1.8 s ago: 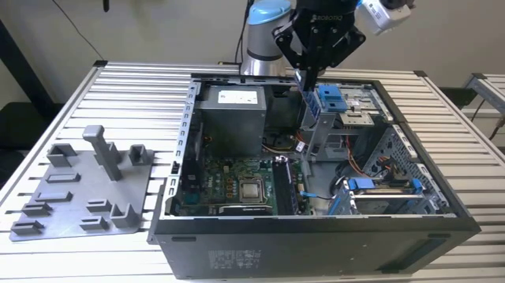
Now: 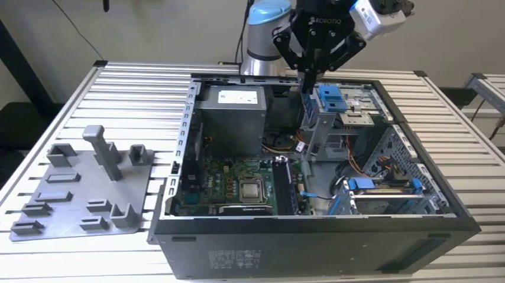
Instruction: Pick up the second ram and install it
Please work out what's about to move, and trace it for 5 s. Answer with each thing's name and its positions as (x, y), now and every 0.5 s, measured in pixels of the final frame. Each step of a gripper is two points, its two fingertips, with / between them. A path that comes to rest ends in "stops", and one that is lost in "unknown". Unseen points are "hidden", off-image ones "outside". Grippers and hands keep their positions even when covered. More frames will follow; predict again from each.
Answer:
RAM stick: (307, 101) (307, 106) (307, 110) (307, 115) (307, 120) (306, 124) (305, 128) (304, 133) (304, 137) (303, 140) (300, 144)
gripper: (307, 88)/(304, 88) (307, 91)/(304, 91) (308, 97)/(305, 97) (307, 102)/(305, 102) (307, 106)/(305, 106) (306, 110)/(304, 110) (305, 114)/(303, 114) (305, 119)/(302, 119) (305, 124)/(302, 124) (304, 126)/(301, 126) (300, 129)/(298, 129)

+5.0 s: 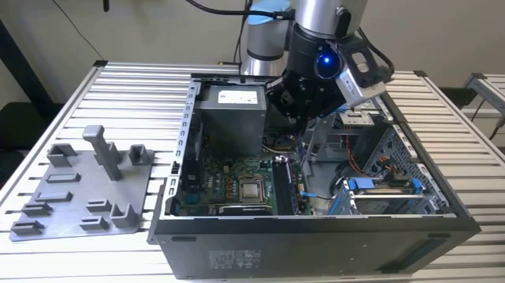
RAM stick: (300, 144) (298, 146) (297, 148) (297, 149) (296, 152) (295, 155) (293, 158) (292, 160) (292, 162) (291, 165) (290, 168)
gripper: (300, 129)/(298, 129) (297, 133)/(295, 133) (297, 133)/(295, 133) (297, 134)/(295, 134) (296, 137)/(294, 137) (295, 141)/(293, 141) (293, 144)/(291, 144) (293, 147)/(290, 147) (292, 150)/(290, 150) (291, 153)/(289, 153) (291, 157)/(289, 157)

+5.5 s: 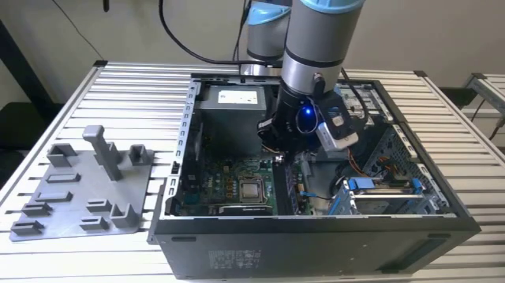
RAM stick: (290, 171) (289, 173) (288, 176) (287, 178) (287, 179) stops
gripper: (290, 160)/(288, 160) (288, 163)/(286, 163) (287, 166)/(285, 166) (287, 169)/(285, 169) (286, 172)/(284, 172) stops

